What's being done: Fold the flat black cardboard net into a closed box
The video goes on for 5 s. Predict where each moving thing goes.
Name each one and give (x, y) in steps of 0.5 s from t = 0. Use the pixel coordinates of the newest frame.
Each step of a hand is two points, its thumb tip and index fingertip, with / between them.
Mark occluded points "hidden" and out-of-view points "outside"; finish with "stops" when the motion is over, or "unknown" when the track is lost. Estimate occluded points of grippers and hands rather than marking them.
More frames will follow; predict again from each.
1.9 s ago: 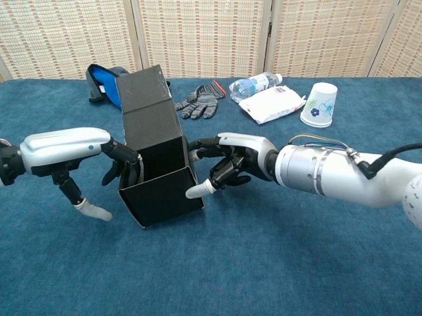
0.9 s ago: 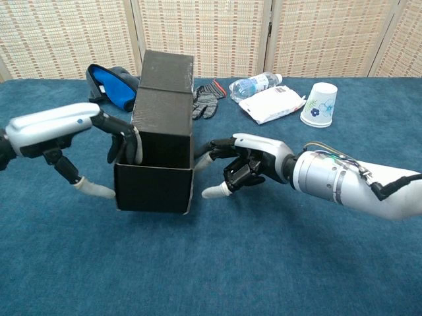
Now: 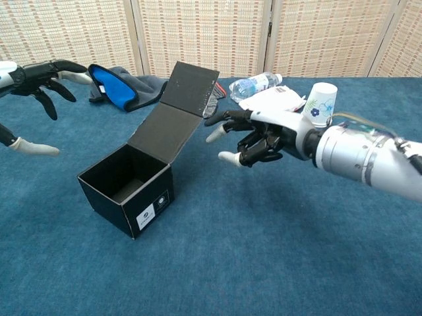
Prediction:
black cardboard box with lid: (144, 161) (143, 161) (141, 155) (141, 156) (141, 157) (150, 157) (157, 155) (160, 157) (162, 163) stops
left robot hand: (58, 152)/(86, 69) (31, 181)/(59, 110) (57, 194)/(84, 128) (75, 202)/(103, 137) (89, 204)/(116, 143) (113, 205)/(130, 141) (117, 200)/(132, 140) (107, 210)/(134, 147) (100, 214)/(127, 147) (116, 214)/(138, 149) (123, 216)/(142, 152)
right robot hand: (220, 155)/(205, 124) (218, 124)/(209, 92) (195, 103)/(193, 69) (213, 104)/(203, 74) (243, 109)/(229, 78) (255, 113)/(239, 81) (259, 116)/(243, 83) (258, 118)/(242, 86) (256, 121)/(240, 88) (256, 121)/(241, 89) (259, 122)/(244, 91)

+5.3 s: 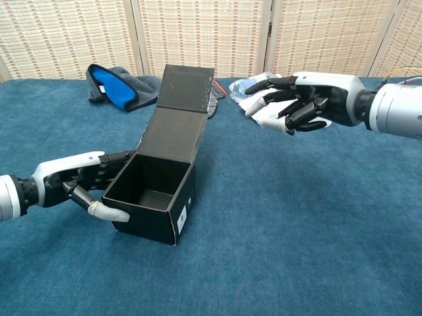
black cardboard box with lid: (162, 163) (156, 160) (147, 138) (153, 129) (160, 124) (155, 112) (153, 131) (153, 151) (148, 163) (148, 171) (152, 167)
left robot hand: (128, 218)/(144, 154) (127, 212)/(140, 155) (119, 193)/(130, 135) (125, 187)/(135, 127) (134, 186)/(144, 128) (136, 180)/(146, 129) (136, 183)/(146, 132) (138, 185)/(146, 135) (136, 188)/(144, 137) (140, 189)/(144, 139) (141, 184)/(143, 136)
right robot hand: (260, 123)/(245, 92) (260, 122)/(245, 92) (250, 113)/(240, 86) (214, 92)/(212, 75) (187, 70)/(182, 56) (181, 64)/(168, 41) (177, 85)/(158, 55) (169, 106)/(146, 69) (174, 119)/(146, 78) (174, 133)/(148, 86) (172, 150)/(143, 103)

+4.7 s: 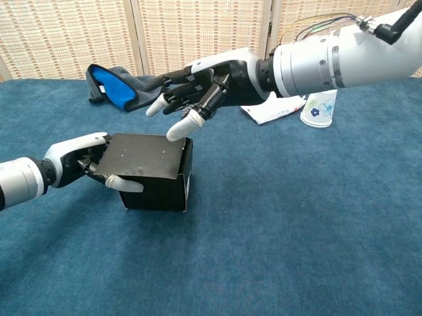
left robot hand: (142, 188)/(145, 138) (140, 181)/(142, 134) (138, 187)/(140, 135) (137, 187)/(139, 134) (138, 184)/(141, 132) (133, 179)/(131, 130) (113, 184)/(113, 131) (99, 178)/(98, 126) (95, 192)/(101, 136) (72, 211)/(90, 151) (57, 217)/(81, 154)
right robot hand: (168, 137)/(145, 89) (174, 159)/(142, 112) (173, 170)/(139, 123) (175, 174)/(141, 126) (180, 176)/(145, 128) (180, 178)/(145, 133) (179, 182)/(144, 136) (172, 182)/(140, 136) (169, 183)/(142, 143) (165, 178)/(148, 151) (164, 171)/(156, 158)

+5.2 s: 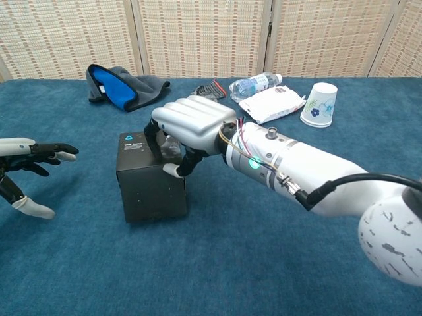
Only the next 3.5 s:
black cardboard box with lid: (151, 173) (151, 173) (152, 170) (154, 165) stops
left robot hand: (53, 215)/(78, 151) (51, 217)/(76, 153) (45, 212)/(70, 149) (41, 204)/(65, 141) (33, 192)/(56, 129) (25, 178)/(45, 115) outside outside
right robot hand: (164, 168)/(160, 160) (167, 180)/(159, 161) (170, 177)/(162, 160) (171, 170)/(166, 157) (185, 148)/(174, 125) (262, 113)/(242, 77) (404, 98)/(384, 67) outside

